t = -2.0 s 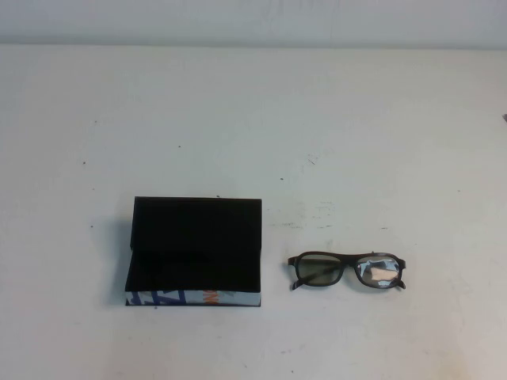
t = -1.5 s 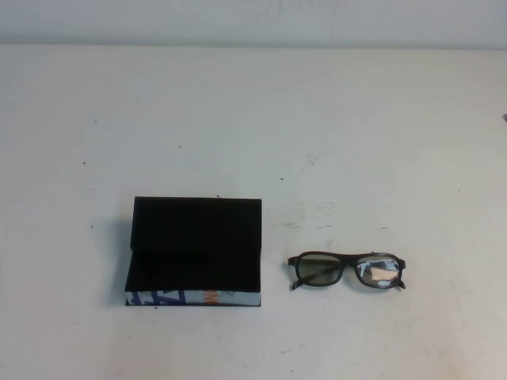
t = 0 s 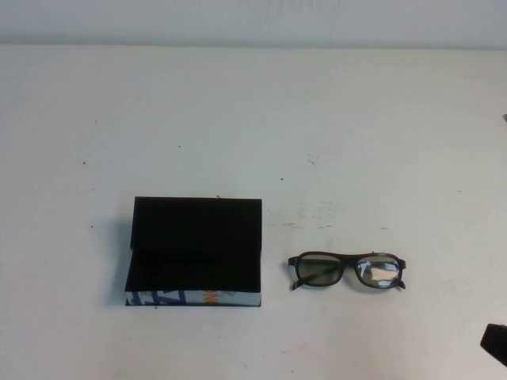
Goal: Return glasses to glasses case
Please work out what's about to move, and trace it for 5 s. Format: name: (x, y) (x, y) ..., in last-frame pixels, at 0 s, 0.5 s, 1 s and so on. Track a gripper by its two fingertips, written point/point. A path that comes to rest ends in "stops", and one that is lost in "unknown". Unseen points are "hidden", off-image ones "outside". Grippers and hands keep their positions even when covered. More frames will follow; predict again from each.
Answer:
dark-framed glasses: (347, 271) (347, 271) (347, 271) (347, 271) (347, 271) (347, 271) (350, 274) (352, 278) (355, 282) (266, 259) (208, 262)
robot's right gripper: (502, 337)/(502, 337) (469, 303)/(469, 303) (384, 296)/(385, 291) (365, 275)/(364, 245) (351, 276)/(347, 249) (350, 275)/(346, 248) (351, 283)/(346, 257) (354, 285)/(351, 268) (357, 284)/(357, 282) (281, 248)/(281, 246) (199, 262)/(199, 259)

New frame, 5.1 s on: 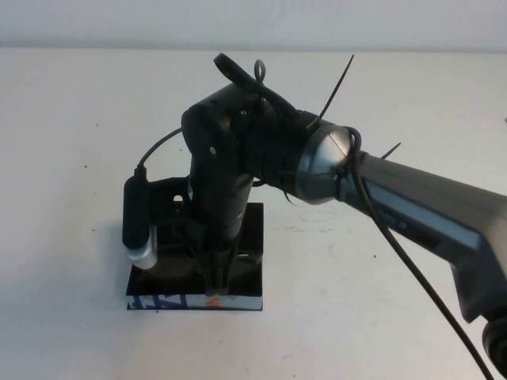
dark-framed glasses: (197, 264) (199, 271) (203, 273) (198, 269) (195, 272) stops
robot's right gripper: (202, 262)/(202, 260) (204, 270)/(204, 267) (207, 271)/(207, 268) (198, 264)/(198, 261) (201, 273)/(201, 271) (201, 275)/(201, 272) (202, 284)/(202, 268) (198, 257)/(199, 236) (262, 228)/(262, 225) (287, 221)/(287, 221) (273, 222)/(273, 222)

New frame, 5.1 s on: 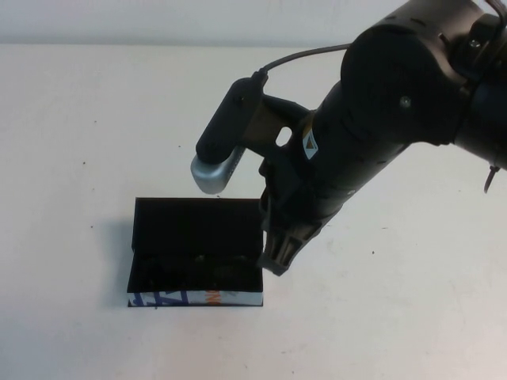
robot's left gripper: outside (87, 320)/(87, 320) (184, 332)/(184, 332) (210, 326)/(210, 326) (204, 313)/(204, 313) (204, 310)/(204, 310) (204, 310)/(204, 310) (213, 321)/(213, 321) stops
robot's right gripper: (271, 224)/(271, 224) (265, 230)/(265, 229) (285, 194)/(285, 193) (256, 196)/(256, 195) (224, 179)/(224, 179) (215, 197)/(215, 197) (200, 172)/(201, 171) (211, 197)/(211, 197) (204, 196)/(204, 196) (208, 186)/(208, 186) (215, 206)/(215, 206)

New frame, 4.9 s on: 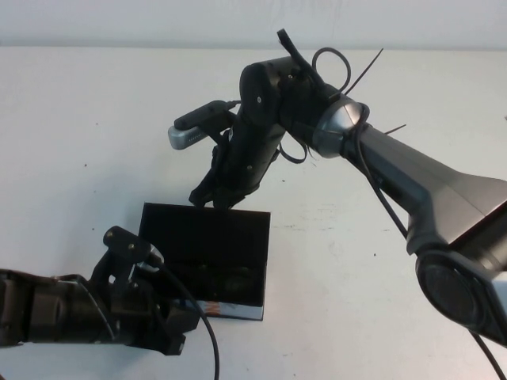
black glasses case with patterned side: (201, 262) (194, 260) (193, 277) stops
robot's left gripper: (214, 321)/(214, 321) (213, 322)/(213, 322) (205, 308)/(205, 308) (199, 315)/(199, 315) (178, 295)/(178, 295) outside outside outside outside outside outside
robot's right gripper: (219, 206)/(219, 206) (203, 204)/(203, 204) (197, 258)/(197, 258) (212, 287)/(212, 287) (219, 233)/(219, 233) (328, 219)/(328, 219) (462, 333)/(462, 333) (448, 373)/(448, 373) outside outside outside

